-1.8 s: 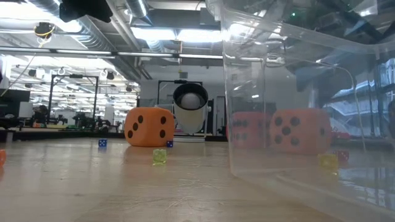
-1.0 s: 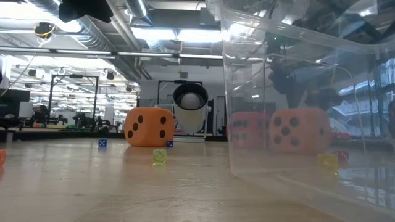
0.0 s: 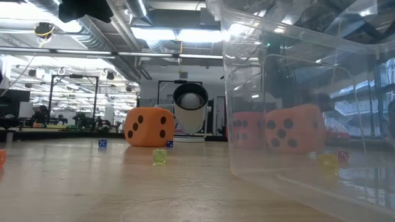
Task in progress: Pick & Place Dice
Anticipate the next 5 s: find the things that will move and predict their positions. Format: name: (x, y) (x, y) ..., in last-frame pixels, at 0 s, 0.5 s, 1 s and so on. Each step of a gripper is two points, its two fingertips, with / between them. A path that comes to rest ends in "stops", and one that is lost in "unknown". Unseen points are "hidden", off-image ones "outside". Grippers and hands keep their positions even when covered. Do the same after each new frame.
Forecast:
large orange foam die: (296, 129) (304, 108) (312, 87) (310, 37) (307, 3) hidden (380, 42) (387, 76) (383, 96) (382, 108) (381, 119)
robot's right gripper: (283, 121)/(293, 128) (283, 114)/(292, 121) (297, 77)/(304, 85) (298, 4)/(301, 15) outside outside outside outside outside outside outside

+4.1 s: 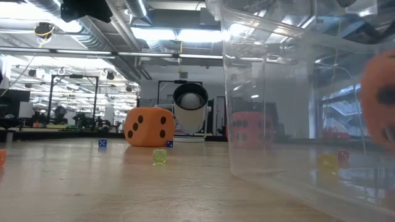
large orange foam die: (383, 100) (382, 110) (381, 121) (381, 125) stops
robot's left gripper: (111, 21)/(112, 17) (111, 21)/(112, 17) (111, 21)/(112, 17) (111, 21)/(112, 17) (111, 21)/(112, 17) (109, 20)/(110, 15) (113, 13)/(112, 6) (154, 46)/(148, 33) (157, 108)/(146, 100) (169, 142)/(159, 138) (169, 153)/(161, 151)
robot's right gripper: outside outside outside (303, 4)/(326, 19) (302, 52)/(323, 57) (270, 16)/(291, 34) outside/(310, 14) outside outside outside outside

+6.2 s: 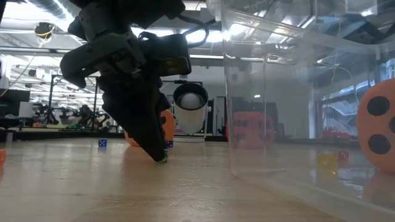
small translucent green die: (162, 156) (157, 135) (151, 56) hidden hidden (227, 22) (227, 23) (227, 23) (248, 107) (285, 143) (306, 164)
robot's left gripper: (164, 154)/(164, 153) (173, 130)/(173, 130) (196, 16)/(196, 15) outside outside outside outside outside outside outside outside

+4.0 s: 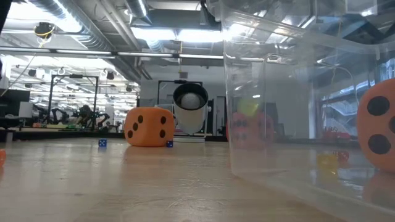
small translucent green die: (248, 107) (285, 143) (306, 164) stops
robot's left gripper: outside outside outside (82, 13)/outside outside outside outside outside outside outside outside

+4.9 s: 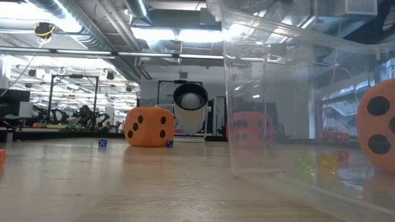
large orange foam die: (381, 125) (381, 125) (381, 125) (381, 125) (381, 125) (381, 125) (381, 125) (379, 125) (369, 125) (343, 124) (340, 124)
small translucent green die: (305, 163) (305, 163) (305, 163) (305, 163) (305, 163) (305, 163) (305, 163) (302, 163) (281, 161) (221, 157) (219, 157)
large pale pink foam die: hidden hidden hidden hidden (16, 68) (80, 35) (131, 9) hidden hidden hidden hidden
clear plastic bin: (315, 108) (315, 108) (315, 108) (315, 108) (315, 108) (315, 108) (315, 108) (312, 108) (299, 110) (267, 111) (265, 111)
small translucent yellow die: (328, 162) (328, 162) (328, 162) (328, 162) (328, 162) (328, 162) (328, 162) (324, 162) (304, 161) (247, 157) (245, 157)
robot's left gripper: outside outside outside outside (7, 35)/(3, 35) outside outside outside outside outside outside

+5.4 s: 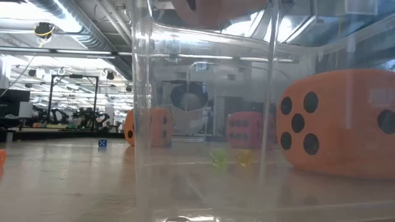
large pale pink foam die: (216, 9) (219, 18) (222, 28) (220, 31) (233, 69) (249, 118) stops
robot's left gripper: outside outside outside outside (214, 5)/outside outside outside outside outside outside outside
robot's right gripper: outside outside outside outside (391, 37)/(391, 37) (383, 79)/(386, 81) (379, 102)/(383, 107) (352, 117)/(357, 123) (343, 130)/(343, 137) (336, 128)/(328, 130) (327, 138)/(317, 136)

